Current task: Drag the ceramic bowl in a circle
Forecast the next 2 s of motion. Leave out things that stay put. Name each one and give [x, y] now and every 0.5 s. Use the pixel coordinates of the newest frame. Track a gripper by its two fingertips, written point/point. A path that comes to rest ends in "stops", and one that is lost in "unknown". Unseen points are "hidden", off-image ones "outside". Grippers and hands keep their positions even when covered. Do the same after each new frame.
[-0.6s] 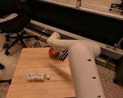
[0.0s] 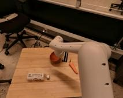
red-brown ceramic bowl: [56, 58] [51, 65] [38, 68] [30, 67] [27, 64]
robot's right gripper: [60, 59]/[60, 59] [57, 67]/[56, 67] [43, 68]/[43, 68] [36, 65]/[35, 66] [33, 63]/[33, 63]

